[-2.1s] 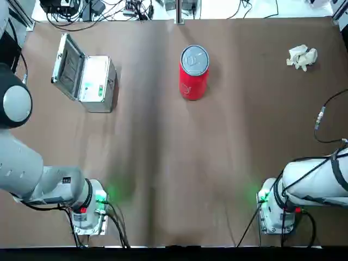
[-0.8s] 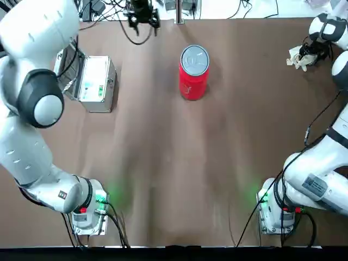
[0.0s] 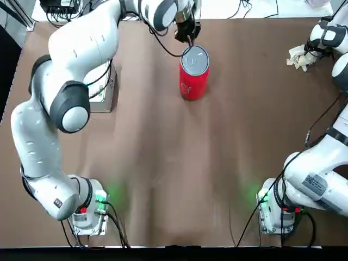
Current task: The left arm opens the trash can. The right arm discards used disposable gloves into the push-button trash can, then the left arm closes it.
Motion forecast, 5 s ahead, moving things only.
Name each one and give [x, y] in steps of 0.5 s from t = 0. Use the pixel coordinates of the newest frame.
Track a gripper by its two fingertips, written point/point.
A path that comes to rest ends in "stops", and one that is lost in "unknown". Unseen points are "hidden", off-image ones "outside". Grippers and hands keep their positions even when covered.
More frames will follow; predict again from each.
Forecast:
white disposable gloves: [302, 57] [302, 57] [302, 57] [301, 58] [301, 58] [301, 58] [302, 59] [302, 58] [299, 51] [293, 42] [278, 38]
left gripper: [190, 46]/[192, 46] [194, 55]/[196, 55] [194, 58]/[196, 58] [194, 61]/[196, 61] [194, 63]/[196, 63] [194, 64]/[196, 64] [193, 63]/[195, 63] [190, 61]/[192, 61] [189, 58]/[191, 58] [188, 46]/[192, 45] [178, 35]/[183, 34]
right gripper: [301, 55]/[312, 64] [298, 52]/[311, 64] [298, 53]/[310, 65] [297, 53]/[309, 66] [297, 54]/[308, 67] [298, 57]/[306, 65] [301, 59]/[303, 62] [302, 57]/[304, 58] [301, 43]/[303, 45] [297, 30]/[299, 32] [281, 26]/[283, 28]

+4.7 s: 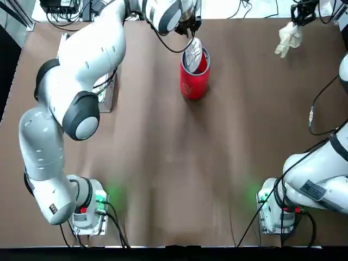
white disposable gloves: [290, 38] [267, 39] [244, 41] [226, 45] [215, 50] [209, 52] [206, 50] [206, 45] [205, 44] [206, 51] [205, 54]
left gripper: [188, 38]/[193, 38] [169, 31]/[173, 31] [149, 25]/[154, 24] [123, 19]/[127, 18] [99, 14]/[102, 14] [89, 12]/[92, 12] stops
right gripper: [294, 24]/[296, 26] [270, 27]/[272, 29] [246, 30]/[248, 32] [228, 35]/[230, 36] [216, 40]/[218, 42] [209, 42]/[211, 43] [206, 39]/[208, 41] [205, 36]/[207, 37] [204, 35]/[206, 36] [203, 43]/[205, 45] [202, 46]/[204, 47]

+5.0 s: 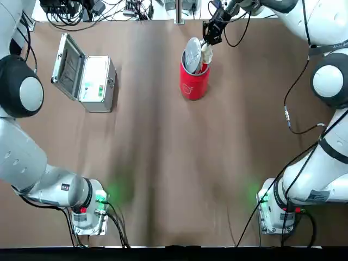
white disposable gloves: [205, 54] [204, 56] [204, 59] [203, 61] hidden hidden hidden hidden hidden hidden hidden
left gripper: [87, 11]/[90, 11] [87, 11]/[90, 11] [87, 11]/[90, 11] [87, 11]/[90, 11] [87, 12]/[90, 11] [90, 15]/[93, 14] [99, 26]/[103, 25] [139, 28]/[142, 28] [177, 25]/[180, 24] [185, 35]/[188, 34] [195, 47]/[198, 46]
right gripper: [202, 46]/[204, 47] [202, 49]/[204, 51] [202, 52]/[204, 54] [201, 55]/[205, 57] [198, 48]/[206, 59] [204, 44]/[213, 54] [223, 35]/[232, 44] [246, 24]/[259, 31] [262, 13]/[277, 21] [274, 6]/[292, 11] outside

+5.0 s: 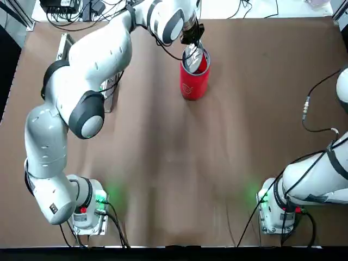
left gripper: [195, 47]/[198, 46] [197, 54]/[200, 53] [197, 59]/[200, 58] [197, 60]/[200, 59] [197, 61]/[200, 60] [197, 60]/[200, 60] [197, 60]/[200, 59] [197, 60]/[200, 59] [197, 57]/[200, 57] [191, 51]/[195, 51] [164, 36]/[176, 33]
right gripper: outside outside [295, 2]/[316, 4] [297, 4]/[318, 5] [299, 5]/[320, 7] [301, 5]/[323, 6] [304, 1]/[325, 1] outside [308, 1]/[331, 2] outside outside

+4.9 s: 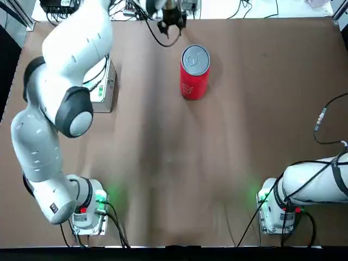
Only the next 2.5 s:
left gripper: [169, 39]/[181, 36] [133, 20]/[149, 19] [90, 14]/[105, 11] outside outside outside

